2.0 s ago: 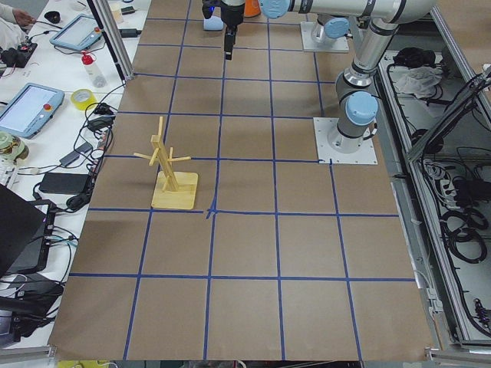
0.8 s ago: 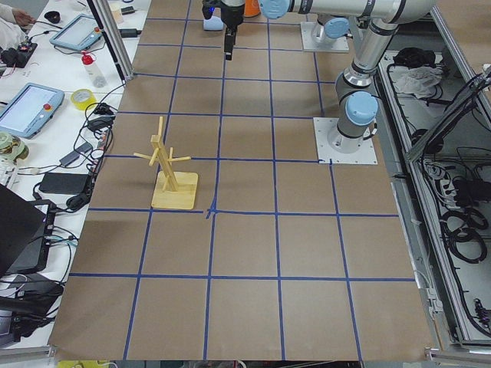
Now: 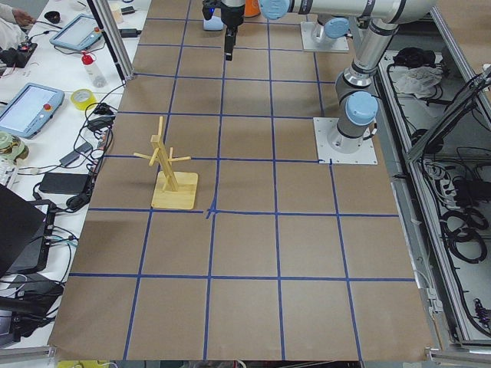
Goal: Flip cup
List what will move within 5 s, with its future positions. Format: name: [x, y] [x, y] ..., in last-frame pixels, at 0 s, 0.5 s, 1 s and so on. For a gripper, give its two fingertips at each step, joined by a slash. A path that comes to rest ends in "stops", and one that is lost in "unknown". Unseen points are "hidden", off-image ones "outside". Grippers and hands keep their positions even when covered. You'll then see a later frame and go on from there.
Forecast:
light blue cup: [213, 24] [213, 24] [213, 24] [214, 25] [214, 25] [214, 25] [213, 23] [210, 25] [208, 39] [207, 55] [214, 79]
robot's right gripper: outside outside outside [207, 11]/[208, 2] [211, 22]/[212, 14] [215, 30]/[216, 21] [214, 29]/[215, 22] [211, 29]/[210, 22] [214, 49]/[208, 41] [219, 67]/[208, 61] [222, 82]/[208, 77]

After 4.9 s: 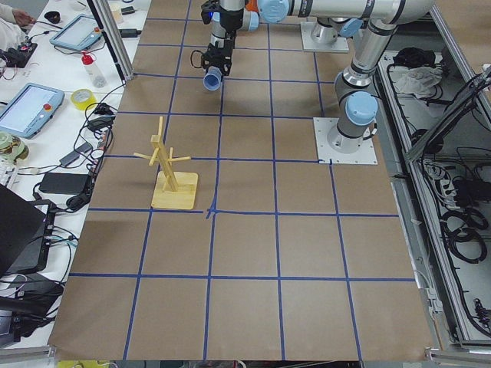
robot's left gripper: [228, 65]/[231, 50] [228, 66]/[231, 52] [229, 67]/[232, 52] [229, 68]/[232, 54] [227, 72]/[228, 53] [222, 77]/[223, 57] [220, 82]/[219, 62] [216, 88]/[215, 69] [217, 86]/[216, 68] [219, 83]/[218, 65] [216, 73]/[216, 70]
robot's right gripper: [221, 80]/[208, 76] [224, 83]/[210, 79] [224, 84]/[211, 79] [227, 73]/[210, 67] [233, 30]/[216, 22] outside outside outside outside stops

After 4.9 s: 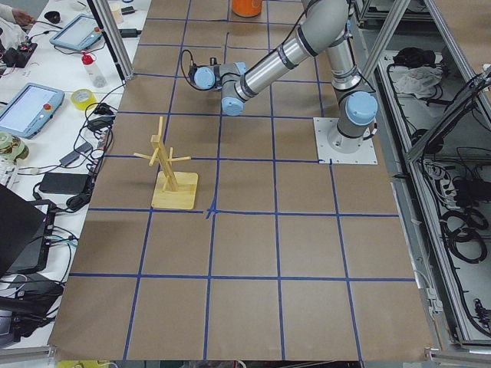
light blue cup: hidden hidden [207, 73] [194, 100] [184, 118] [181, 122] stops
robot's left gripper: [217, 75]/[217, 69] [213, 68]/[213, 67] [204, 73]/[204, 72] [196, 99]/[196, 98] [186, 112]/[186, 112] [184, 116]/[185, 115] [182, 117]/[188, 106] [195, 99]/[202, 84] [217, 73]/[222, 58] [228, 58]/[233, 44] [229, 56]/[233, 43]

